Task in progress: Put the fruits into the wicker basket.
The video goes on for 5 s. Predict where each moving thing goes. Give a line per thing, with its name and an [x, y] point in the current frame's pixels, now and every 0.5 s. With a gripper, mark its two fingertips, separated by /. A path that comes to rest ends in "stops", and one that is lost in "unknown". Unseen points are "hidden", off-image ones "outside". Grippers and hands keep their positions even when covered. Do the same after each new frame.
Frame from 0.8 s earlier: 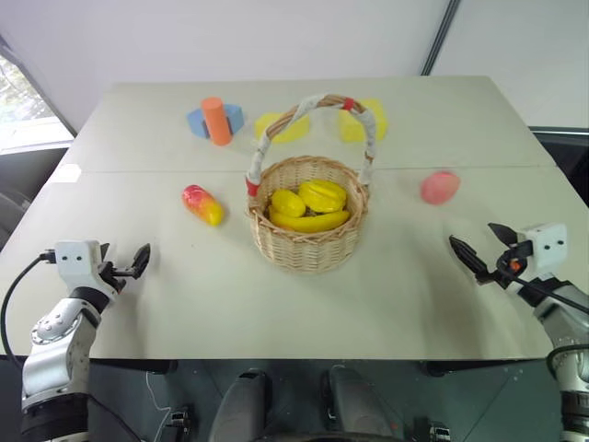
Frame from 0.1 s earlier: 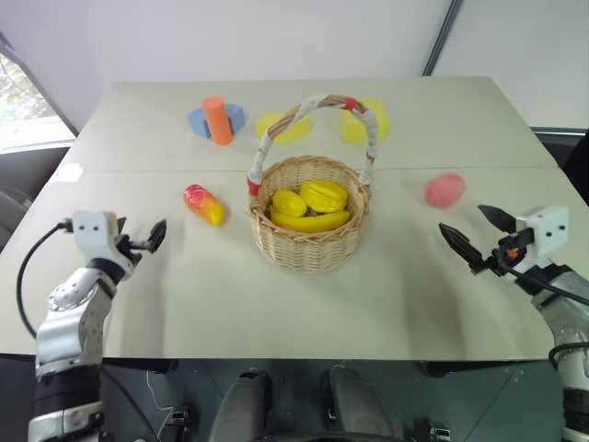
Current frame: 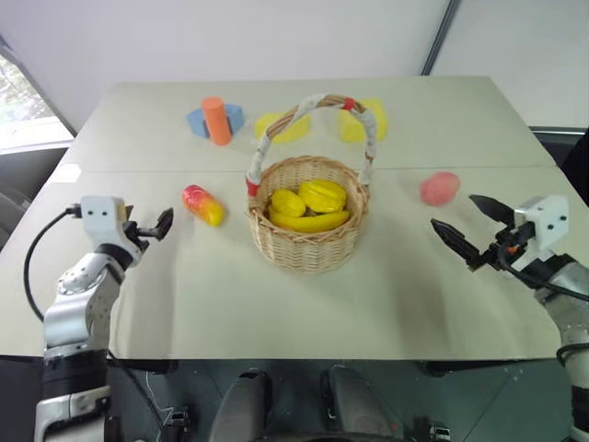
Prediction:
red and yellow mango: [202, 204] [202, 204] [202, 204] [194, 188] [209, 189] [313, 191] [322, 212] [324, 218] [325, 225] stops
pink peach: [441, 188] [441, 188] [441, 188] [441, 188] [441, 188] [441, 188] [441, 188] [441, 188] [441, 188] [414, 192] [342, 203]
left gripper: [133, 205]/[172, 208] [158, 204]/[198, 206] [184, 203]/[225, 205] [184, 194]/[208, 194] [197, 198]/[219, 207] [293, 191]/[318, 215] [305, 176]/[338, 210] [302, 185]/[331, 223] [300, 194]/[324, 237] [262, 198]/[285, 237] [239, 200]/[263, 236]
right gripper: [431, 219]/[468, 196] [406, 229]/[437, 193] [381, 239]/[405, 190] [371, 244]/[392, 193] [383, 237]/[406, 191] [397, 226]/[422, 183] [402, 220]/[433, 183] [415, 204]/[439, 180] [427, 188]/[446, 177] [401, 194]/[422, 174] [328, 197]/[356, 166]

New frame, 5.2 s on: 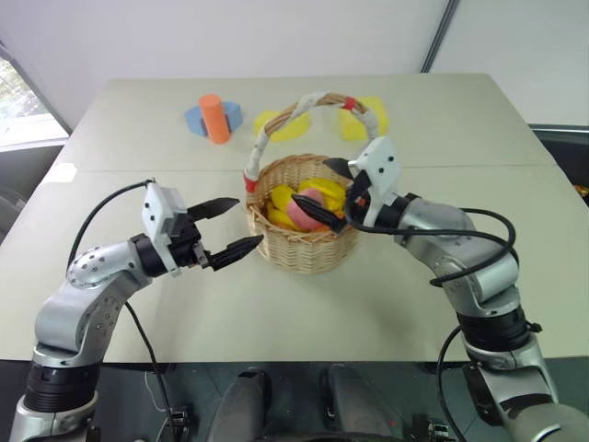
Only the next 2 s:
red and yellow mango: [326, 227] [326, 227] [330, 225] [467, 186] [469, 188]
pink peach: [306, 209] [302, 211] [311, 208] [456, 165] [472, 170]
wicker basket: [309, 197] [309, 197] [314, 192] [471, 158] [477, 159]
left gripper: [240, 200]/[264, 236] [245, 200]/[269, 236] [249, 201]/[274, 236] [262, 198]/[285, 233] [259, 193]/[283, 226]
right gripper: [292, 195]/[323, 162] [337, 178]/[366, 157] [360, 168]/[376, 164] [518, 180]/[530, 160] [535, 155]/[555, 157]

